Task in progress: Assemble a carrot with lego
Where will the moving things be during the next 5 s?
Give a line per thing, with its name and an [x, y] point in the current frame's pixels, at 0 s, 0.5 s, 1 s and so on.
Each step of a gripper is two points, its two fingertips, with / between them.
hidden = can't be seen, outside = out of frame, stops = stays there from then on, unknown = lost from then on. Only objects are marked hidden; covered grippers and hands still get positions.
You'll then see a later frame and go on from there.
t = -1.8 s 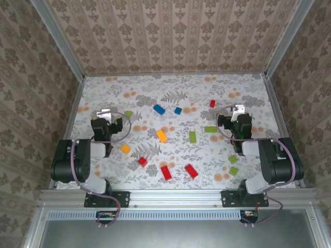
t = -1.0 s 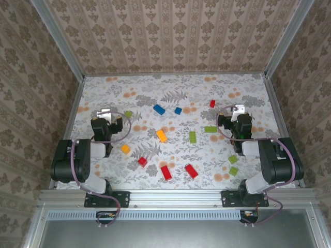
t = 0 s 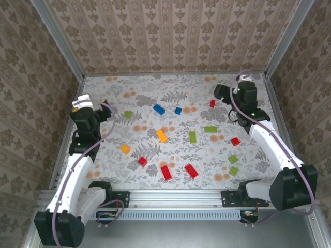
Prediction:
long red lego brick: [166, 173] [166, 173] [166, 173] [166, 173] [166, 173] [166, 173] [167, 172] [163, 169] [155, 165] [147, 161] [145, 161]
robot's left gripper: [80, 108]/[101, 101] [83, 119]/[102, 111] [80, 126]/[98, 116] [80, 128]/[98, 118] stops
robot's right gripper: [219, 87]/[235, 92] [162, 132]/[177, 125] [162, 163]/[175, 153] [162, 172]/[174, 163] [161, 177]/[173, 168] [162, 176]/[171, 171] [163, 175]/[170, 171] [154, 166]/[159, 161] [146, 166]/[150, 160] [144, 162]/[148, 157] [142, 162]/[146, 157]

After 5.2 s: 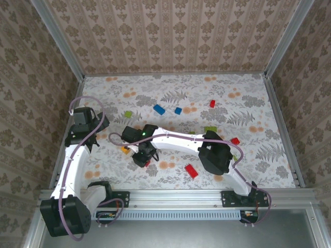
long red lego brick: [145, 161] [144, 161] [143, 160] [143, 161] [151, 157] [160, 156] [165, 157] [165, 160] stops
small red lego brick: hidden hidden [142, 162] [142, 162] hidden hidden hidden hidden hidden [165, 163] [165, 163]
robot's right gripper: [142, 163]/[146, 157] [141, 163]/[145, 158] [140, 162]/[145, 157] [141, 163]/[145, 158] [149, 158]/[153, 154] [162, 156]/[166, 152] [163, 160]/[168, 156] [163, 164]/[168, 159] [161, 165]/[171, 155] [185, 169]/[196, 160] [186, 173]/[196, 165]

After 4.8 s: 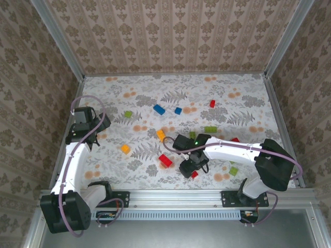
long red lego brick: [191, 171] [191, 171] [191, 171] [192, 172] [180, 162] [170, 155] [168, 157] [167, 158] stops
robot's right gripper: [187, 173]/[198, 164] [187, 173]/[196, 167] [188, 174]/[195, 168] [189, 173]/[195, 169] [176, 159]/[181, 154] [167, 156]/[172, 152] [165, 160]/[170, 155] [165, 162]/[169, 157] [163, 162]/[168, 157] [163, 163]/[168, 158] [164, 164]/[168, 160]

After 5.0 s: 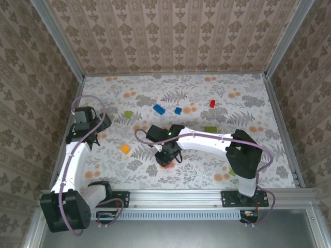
robot's right gripper: [164, 164]/[168, 160] [164, 164]/[168, 159] [167, 164]/[170, 159] [168, 169]/[173, 160] [167, 163]/[176, 150] [205, 134]/[220, 130] [225, 137]/[240, 139] [228, 138]/[243, 142] [220, 149]/[235, 152] [224, 153]/[237, 159] [224, 157]/[233, 160]

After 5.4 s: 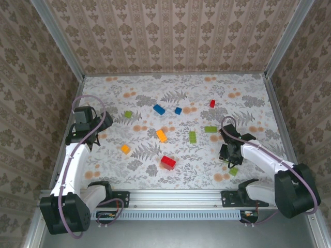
robot's right gripper: [224, 158]/[230, 160] [193, 142]/[200, 141] [171, 150]/[176, 146] [169, 159]/[172, 154] [167, 161]/[171, 156] [167, 163]/[171, 157] [167, 163]/[170, 158] [167, 163]/[170, 158] stops

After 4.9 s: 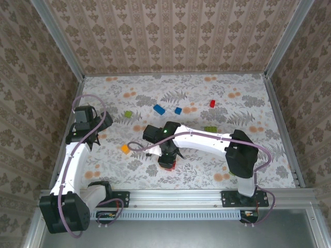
long green lego brick: hidden hidden [192, 137] [192, 137] [193, 137] [190, 139] [175, 144] [171, 152] [170, 156] [169, 160] [169, 161]
robot's right gripper: [167, 165]/[169, 159] [167, 169]/[170, 156] [180, 130]/[191, 121] [186, 134]/[199, 131] [187, 138]/[198, 136] [190, 139]/[195, 138] [172, 145]/[175, 140] [169, 155]/[171, 150] [168, 158]/[169, 152] [167, 162]/[169, 156] [168, 163]/[169, 157]

